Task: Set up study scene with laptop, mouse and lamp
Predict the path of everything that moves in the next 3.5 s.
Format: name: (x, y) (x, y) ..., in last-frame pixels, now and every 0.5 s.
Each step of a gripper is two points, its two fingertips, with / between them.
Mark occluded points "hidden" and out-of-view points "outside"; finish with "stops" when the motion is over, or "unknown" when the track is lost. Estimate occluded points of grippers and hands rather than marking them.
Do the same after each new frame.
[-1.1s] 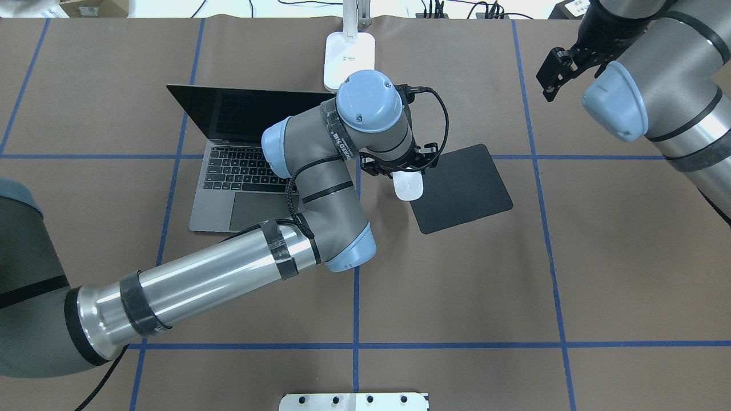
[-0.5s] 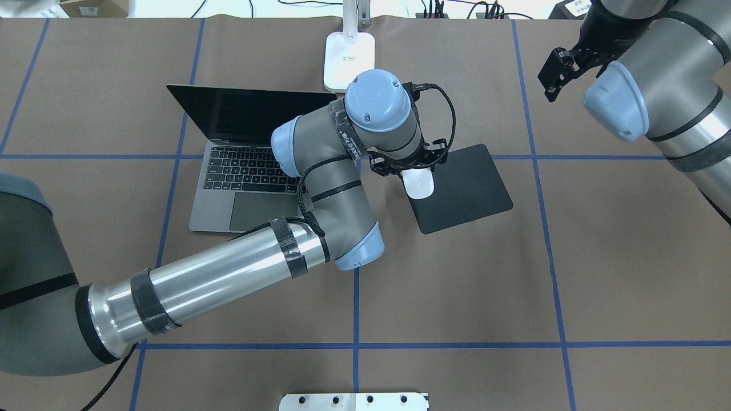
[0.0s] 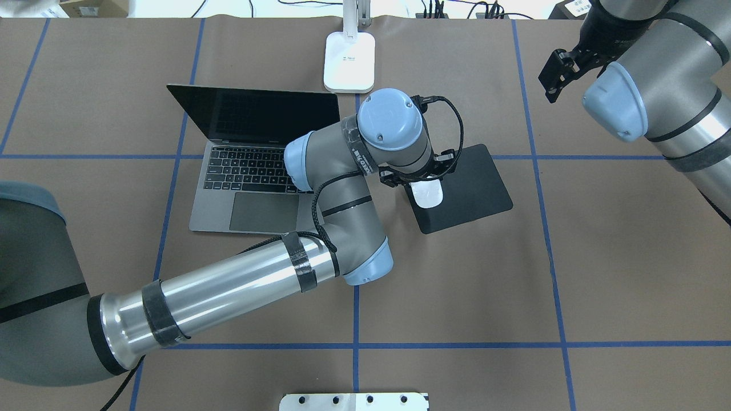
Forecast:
robot's left gripper: (410, 182)/(438, 175) (410, 184)/(440, 177) (404, 183)/(446, 175) (355, 186)/(401, 187) (215, 159)/(261, 172) (35, 114)/(80, 131) outside outside
robot's right gripper: (551, 98)/(599, 83) (552, 99)/(599, 82) (552, 96)/(600, 80) (556, 86)/(605, 68) (594, 77)/(644, 62) (713, 93)/outside outside outside

